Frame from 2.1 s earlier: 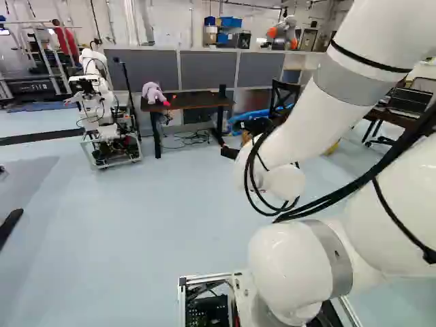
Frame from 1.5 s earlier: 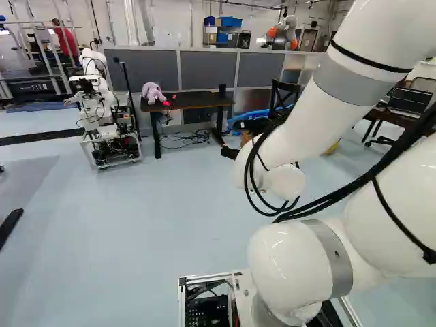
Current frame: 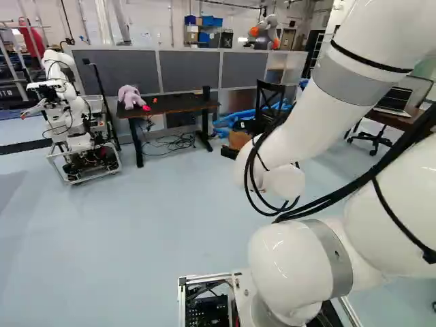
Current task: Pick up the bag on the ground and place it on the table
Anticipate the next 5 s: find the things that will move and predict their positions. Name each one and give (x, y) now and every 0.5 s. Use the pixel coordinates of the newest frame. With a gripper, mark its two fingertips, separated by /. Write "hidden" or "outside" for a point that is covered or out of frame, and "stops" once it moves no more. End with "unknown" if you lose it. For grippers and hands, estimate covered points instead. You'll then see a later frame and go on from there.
brown Trader Joe's paper bag: (240, 142) (234, 147) (234, 151) (233, 154) (232, 159) (232, 164) (232, 170) (231, 177) (230, 184) (227, 193) (235, 203)

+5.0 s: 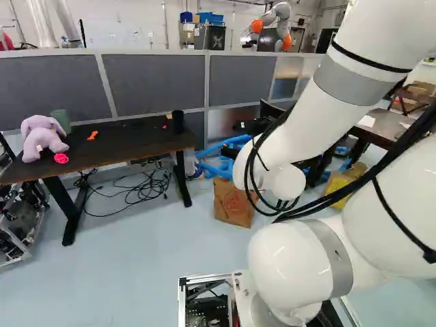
brown Trader Joe's paper bag: (235, 203) (238, 213) stops
robot's right gripper: (225, 147)/(255, 146) (225, 147)/(255, 146) (224, 145)/(253, 144) (223, 144)/(251, 144) (225, 144)/(251, 144) (227, 150)/(252, 150) (228, 157)/(252, 157) (228, 163)/(251, 163) (228, 169)/(249, 169) (226, 175)/(247, 174) (226, 183)/(247, 181)

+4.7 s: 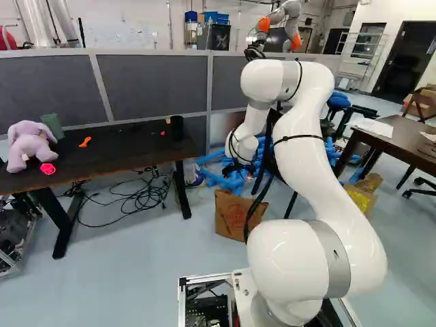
robot's right gripper: (226, 178)/(247, 177) (226, 186)/(246, 182) (227, 192)/(244, 184) (228, 198)/(242, 186) (229, 203)/(240, 189) (228, 207)/(239, 193) (229, 209)/(240, 196) (230, 212)/(240, 198) (231, 215)/(240, 201) (231, 215)/(240, 202) (234, 211)/(236, 208)

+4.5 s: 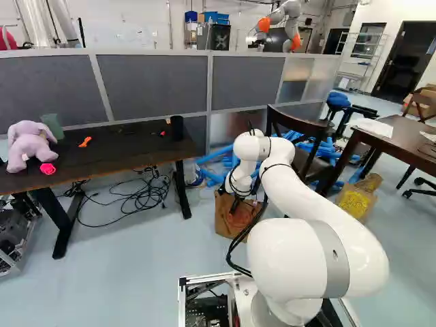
brown Trader Joe's paper bag: (239, 216) (239, 216) (240, 217) (240, 217) (241, 220) (241, 223) (241, 227) (241, 230) (242, 233) stops
robot's right gripper: (231, 215)/(240, 202) (234, 211)/(236, 208) (235, 210)/(235, 210) (235, 211)/(235, 210) (235, 213)/(235, 213) (235, 217)/(235, 216) (236, 222)/(236, 221) (237, 228)/(237, 227) (238, 226)/(238, 226) stops

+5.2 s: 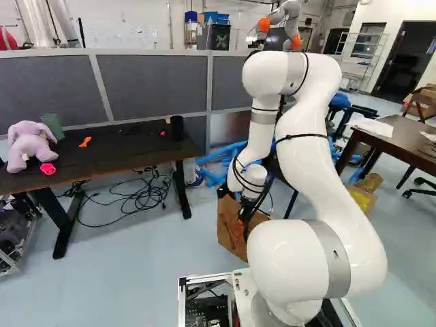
brown Trader Joe's paper bag: (245, 230) (248, 229) (251, 228) (255, 228) (259, 224) (263, 219) (268, 213) (271, 203) (271, 193) (267, 184) (262, 180)
robot's right gripper: (240, 223)/(241, 222) (242, 222)/(242, 222) (243, 221)/(244, 220) (245, 220)/(246, 219) (249, 218)/(249, 217) (252, 214)/(253, 214) (256, 210)/(257, 209) (259, 202)/(260, 202) (259, 190)/(260, 189) (254, 180)/(254, 180) (248, 173)/(248, 173)

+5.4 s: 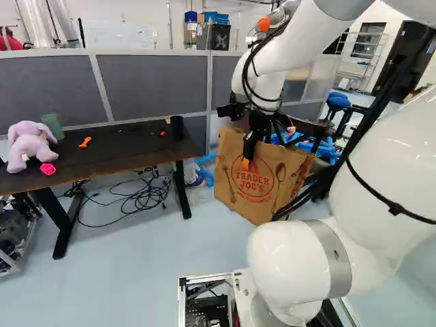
brown Trader Joe's paper bag: (260, 176) (259, 168) (258, 160) (258, 155) stops
robot's right gripper: (246, 167)/(246, 167) (244, 156)/(244, 155) (242, 147)/(243, 147) (243, 142)/(243, 142) stops

